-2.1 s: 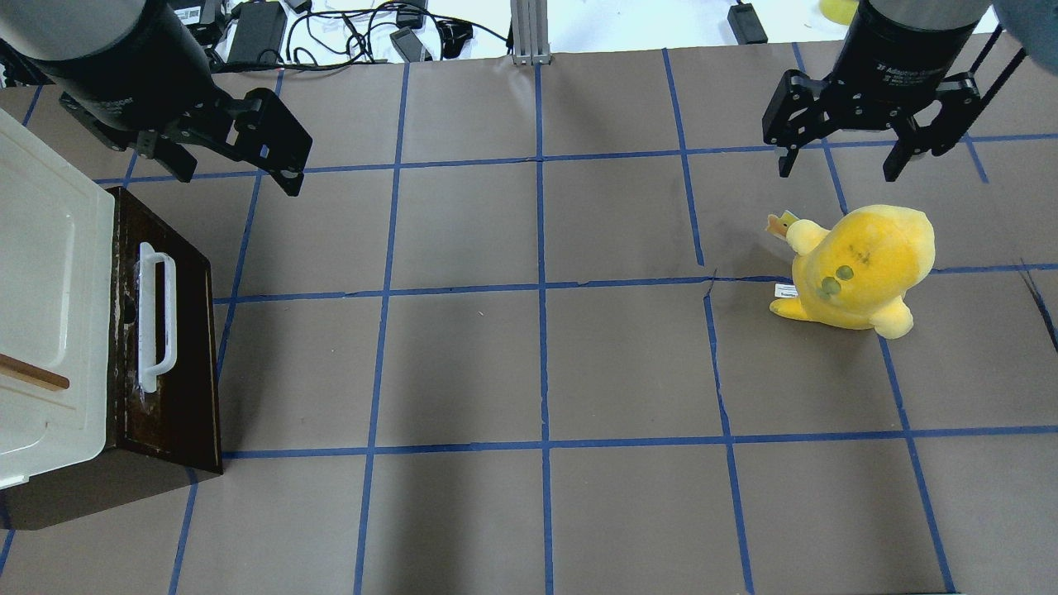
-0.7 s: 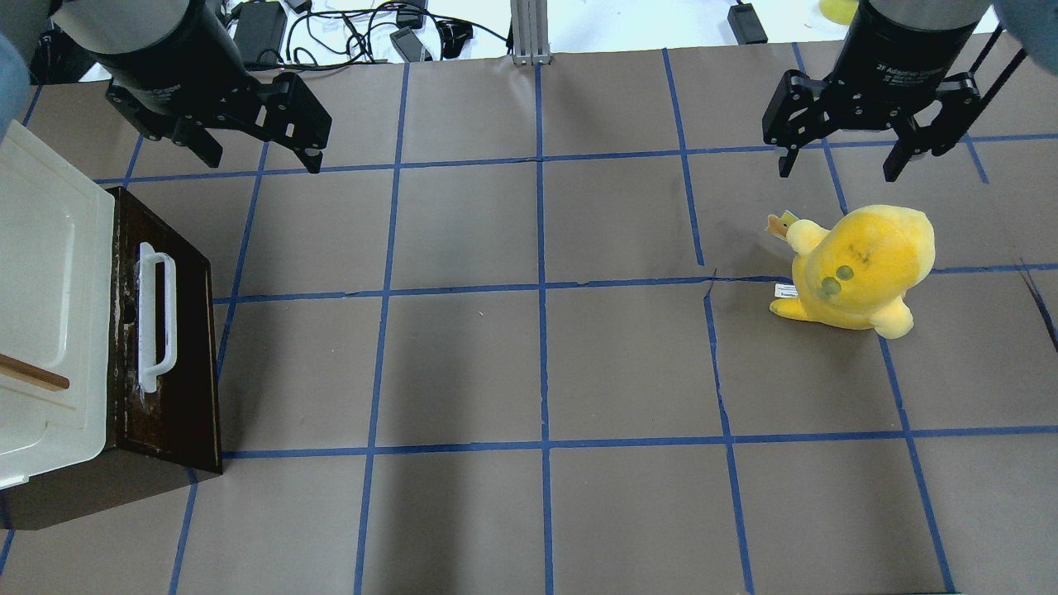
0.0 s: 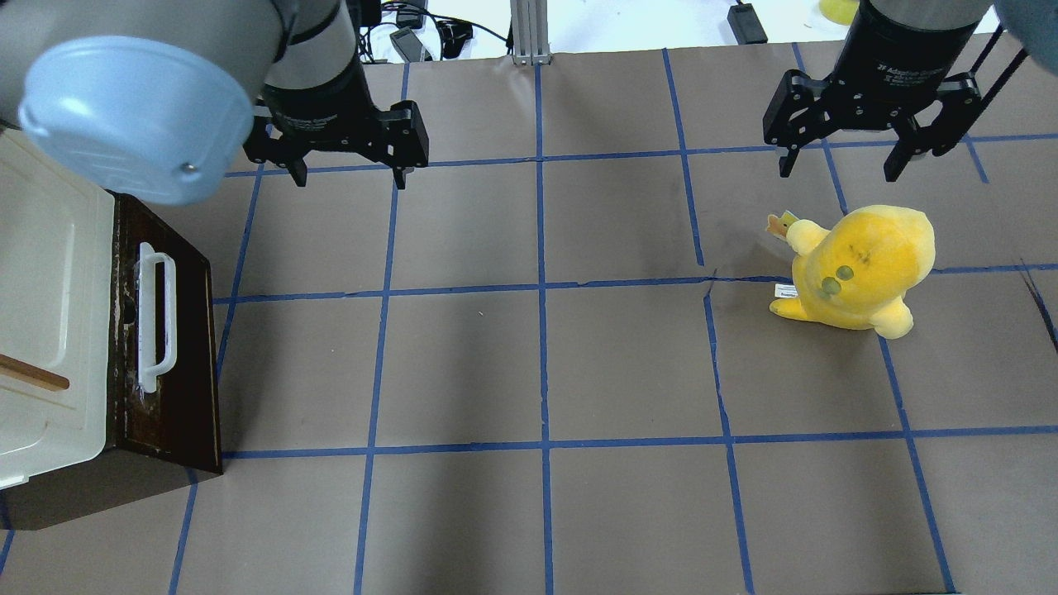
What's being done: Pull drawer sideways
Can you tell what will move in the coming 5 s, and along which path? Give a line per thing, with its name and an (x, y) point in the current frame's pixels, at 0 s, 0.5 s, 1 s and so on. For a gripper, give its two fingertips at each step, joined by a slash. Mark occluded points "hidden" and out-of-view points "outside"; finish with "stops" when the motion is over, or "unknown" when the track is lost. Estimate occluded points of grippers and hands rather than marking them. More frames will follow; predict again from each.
robot's left gripper: (306, 180)/(396, 181) (321, 234)/(401, 241) (252, 252)/(323, 270) (189, 267)/(253, 291) (168, 267)/(224, 296) (148, 269)/(197, 301) (148, 279)/(193, 309) (146, 283)/(183, 309) (143, 288)/(177, 310) (145, 293)/(173, 311) (147, 293)/(169, 307)

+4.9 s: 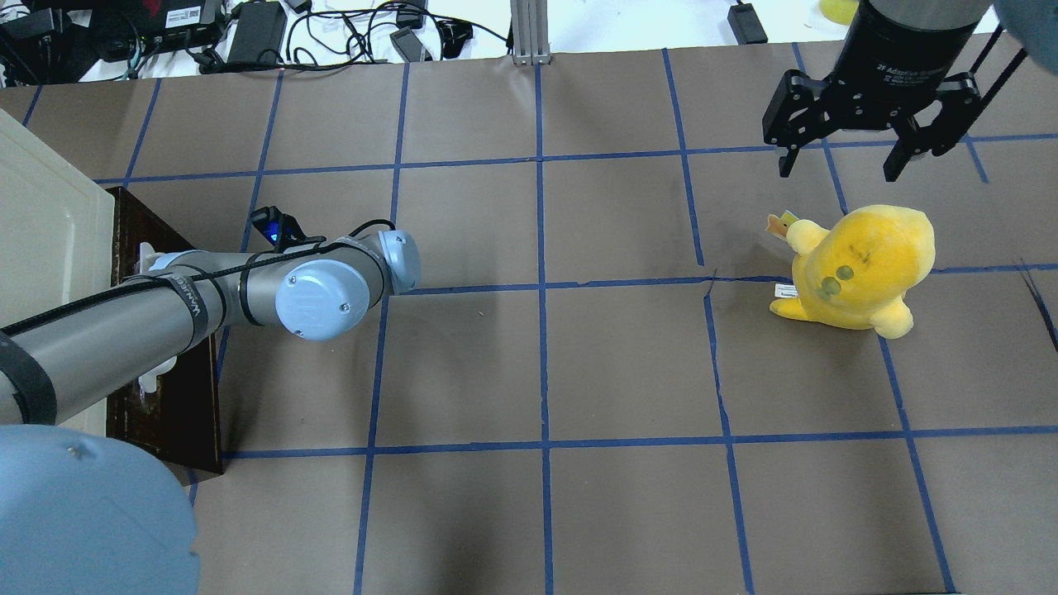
brown wooden drawer with white handle: (119, 334) (119, 334) (119, 334) (119, 334) (119, 331) (122, 329) (134, 327) (147, 326) (160, 324) (173, 320) (183, 314)
robot's left gripper: (146, 293)/(170, 308) (148, 293)/(166, 305) (150, 294)/(164, 303) (152, 294)/(162, 300) (153, 292)/(164, 298) (157, 286)/(167, 293) (174, 282)/(184, 289) (192, 277)/(202, 284) (211, 272)/(221, 279) (228, 267)/(238, 274) (240, 258)/(250, 266)

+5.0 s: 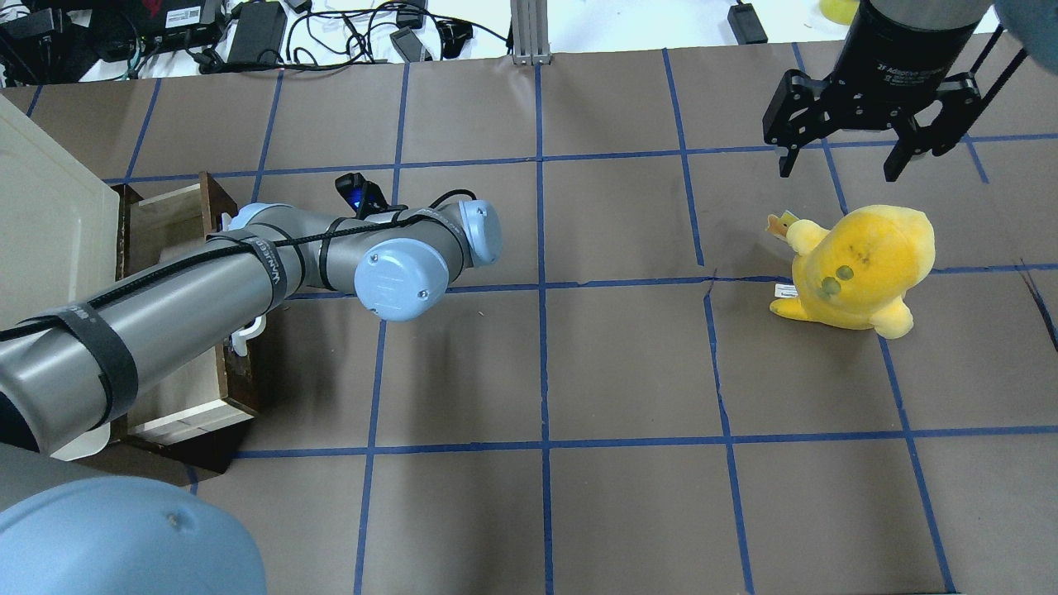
robot's left gripper: (240, 258)/(250, 266) (244, 261)/(254, 268) (245, 262)/(254, 269) (245, 259)/(255, 266) (243, 260)/(263, 274) (251, 246)/(303, 278) (297, 219)/(366, 248) (281, 203)/(368, 216) (240, 207)/(331, 205) (249, 209)/(338, 205) (238, 208)/(328, 211)

